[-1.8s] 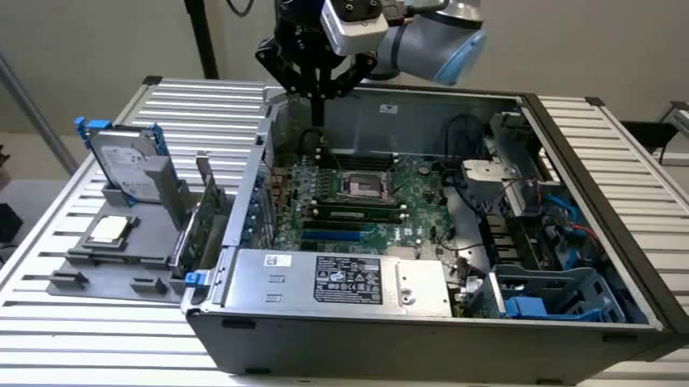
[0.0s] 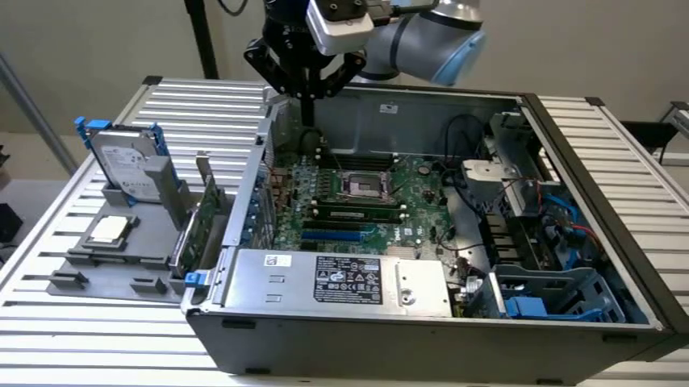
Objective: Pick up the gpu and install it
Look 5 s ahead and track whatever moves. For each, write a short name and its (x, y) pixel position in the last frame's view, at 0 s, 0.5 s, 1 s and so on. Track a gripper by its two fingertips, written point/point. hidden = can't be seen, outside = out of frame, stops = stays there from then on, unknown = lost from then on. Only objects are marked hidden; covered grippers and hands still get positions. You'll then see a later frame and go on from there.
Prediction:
gripper: (307, 122)/(306, 122) (288, 123)/(287, 123) (269, 125)/(268, 125) (250, 127)/(249, 127) (230, 130)/(230, 130) (211, 134)/(211, 134) (192, 139)/(192, 139) (177, 145)/(176, 145) stops

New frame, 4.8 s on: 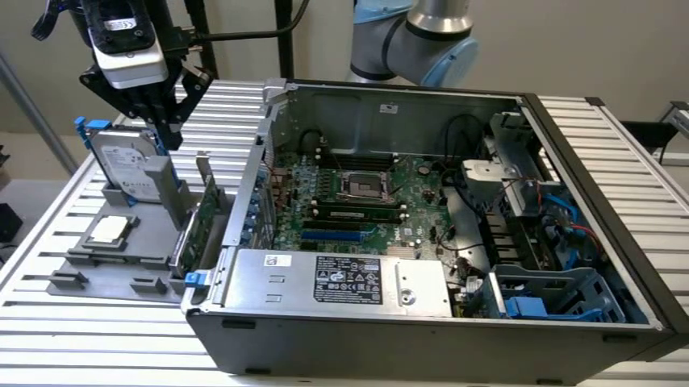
gripper: (175, 146)/(175, 146) (178, 146)/(173, 146) (185, 147)/(165, 145) (189, 149)/(161, 147) (190, 154)/(163, 153) (191, 160)/(165, 159) (191, 166)/(164, 165) (189, 172)/(163, 170) (188, 178)/(163, 176) (188, 184)/(163, 182) (188, 189)/(163, 188)

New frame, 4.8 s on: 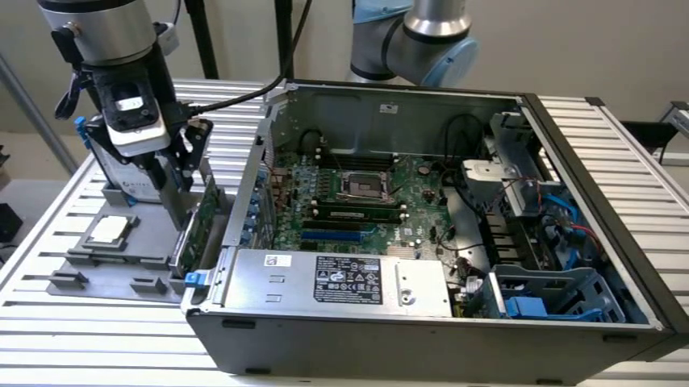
gripper: (188, 187)/(163, 185) (189, 192)/(164, 191) (190, 198)/(165, 196) (191, 203)/(167, 202) (193, 208)/(169, 207) (194, 214)/(171, 213) (199, 220)/(175, 218) (202, 224)/(178, 222) stops

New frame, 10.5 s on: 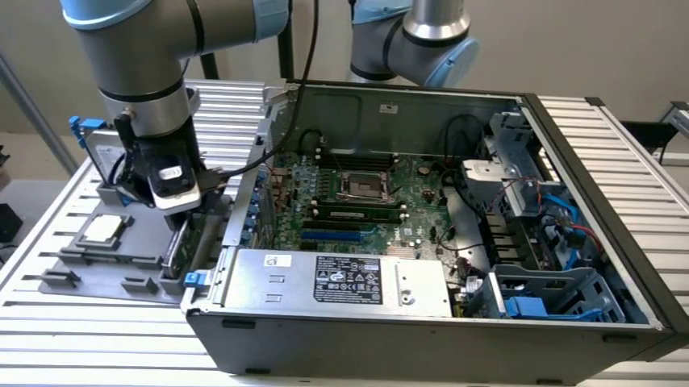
green graphics card: (188, 228) (188, 228) (187, 227) (187, 227) (186, 227) (182, 221) (177, 213) (171, 203) (177, 191) (182, 179) (187, 167)
gripper: (194, 225)/(183, 224) (194, 225)/(183, 225) (194, 225)/(183, 225) (194, 224)/(182, 224) (192, 221)/(180, 220) (189, 214)/(177, 213) (185, 203)/(172, 202) (180, 192)/(167, 191) (177, 179)/(163, 178) (179, 166)/(165, 165) (190, 152)/(175, 150)

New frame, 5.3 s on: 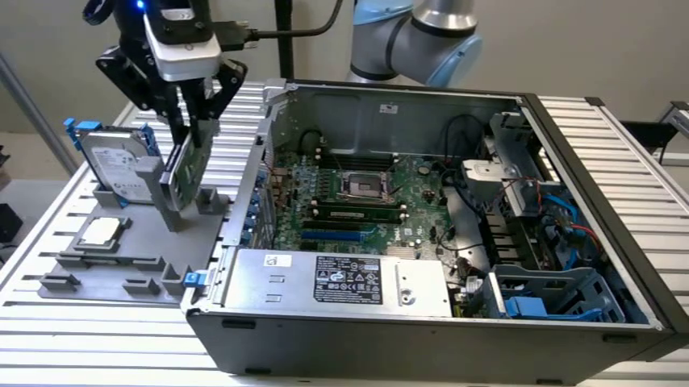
green graphics card: (191, 160) (205, 148) (222, 139) (241, 134) (262, 134) (284, 136) (306, 138) (329, 140) (352, 142) (367, 145) (377, 148)
gripper: (198, 143)/(184, 141) (214, 127)/(198, 125) (233, 116)/(217, 115) (254, 116)/(238, 114) (276, 116)/(260, 114) (298, 117)/(282, 115) (319, 118)/(304, 116) (340, 121)/(325, 120) (361, 124)/(346, 123) (375, 126)/(361, 125) (383, 128)/(369, 127)

